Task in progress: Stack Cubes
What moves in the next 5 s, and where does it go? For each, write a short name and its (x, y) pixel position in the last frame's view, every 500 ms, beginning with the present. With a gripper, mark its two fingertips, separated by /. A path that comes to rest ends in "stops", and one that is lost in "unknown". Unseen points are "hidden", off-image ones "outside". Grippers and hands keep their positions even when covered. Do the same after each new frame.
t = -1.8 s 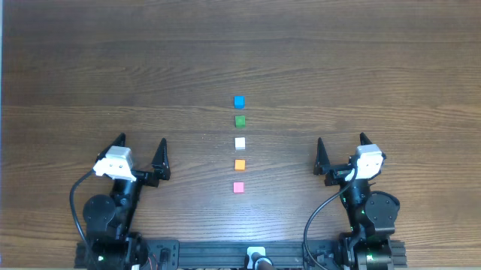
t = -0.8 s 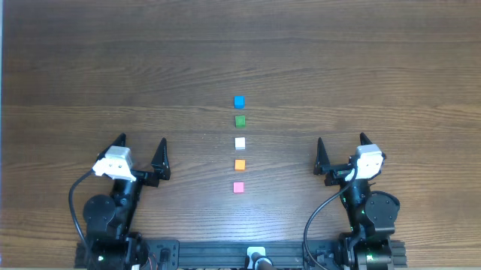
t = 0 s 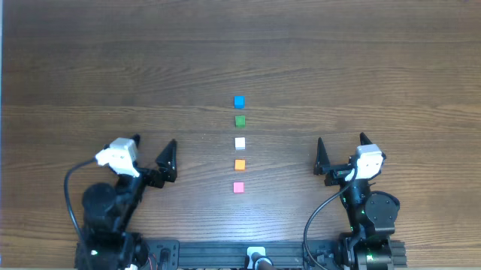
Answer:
left gripper: (138, 134)/(174, 139) (191, 123)/(227, 143) (225, 164)/(271, 168) (226, 172)/(266, 175) (227, 180)/(260, 182) (228, 186)/(255, 187) (229, 187)/(253, 188) (232, 188)/(251, 189) (233, 188)/(247, 188) stops

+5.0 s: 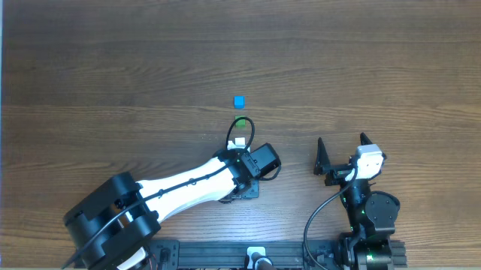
left gripper: (234, 187)/(245, 187) (244, 149)/(257, 149) (235, 139)/(247, 139) (235, 140)/(247, 140) (234, 140)/(247, 140) (234, 140)/(246, 140) (234, 140)/(246, 140) (234, 140)/(246, 140) (234, 140)/(246, 140) (233, 144)/(248, 144) (230, 153)/(252, 153)

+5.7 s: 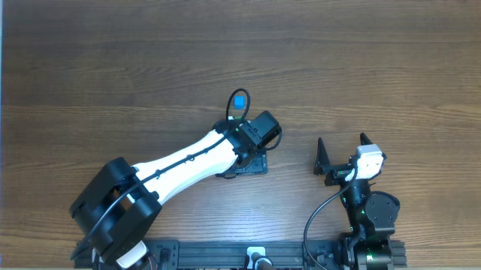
left gripper: (225, 165)/(258, 165) (228, 166)/(257, 166) (230, 166)/(254, 166) (232, 165)/(250, 165) (234, 165)/(247, 165) (234, 165)/(246, 165) (236, 159)/(248, 159) (236, 145)/(248, 145) (232, 133)/(243, 133) stops

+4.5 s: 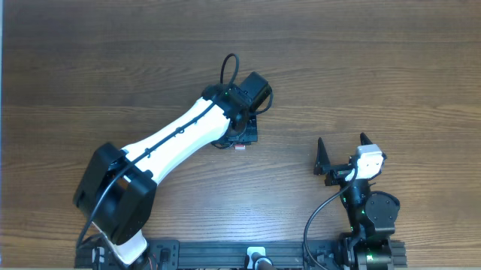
left gripper: (233, 135)/(245, 135) (233, 136)/(245, 136) (233, 137)/(245, 137) (233, 137)/(245, 137) (229, 137)/(249, 137) (223, 138)/(256, 138) (203, 100)/(242, 97) (152, 49)/(194, 40) (79, 66)/(127, 53) (102, 115)/(145, 114) (112, 131)/(154, 131)

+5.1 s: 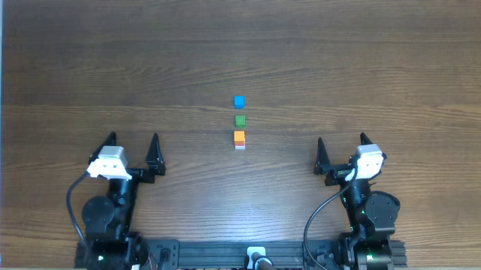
right gripper: (319, 137)/(362, 133) (319, 137)/(362, 133) (322, 134)/(365, 126) (317, 99)/(365, 86) (287, 99)/(335, 86) (251, 109)/(297, 99) (216, 119)/(259, 112) (220, 119)/(258, 114) (224, 119)/(257, 116) (228, 120)/(255, 118) (230, 120)/(252, 119)

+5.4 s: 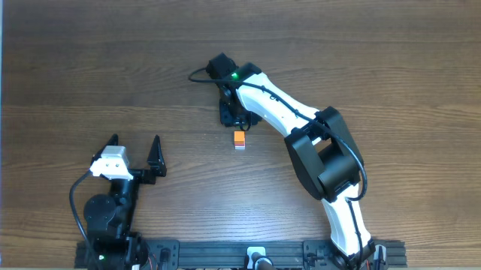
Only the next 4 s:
right gripper: (232, 121)/(249, 120) (234, 121)/(246, 121) (233, 119)/(245, 118) (230, 112)/(242, 111) (235, 116)/(248, 115) (236, 127)/(248, 126) (233, 131)/(246, 130) stops

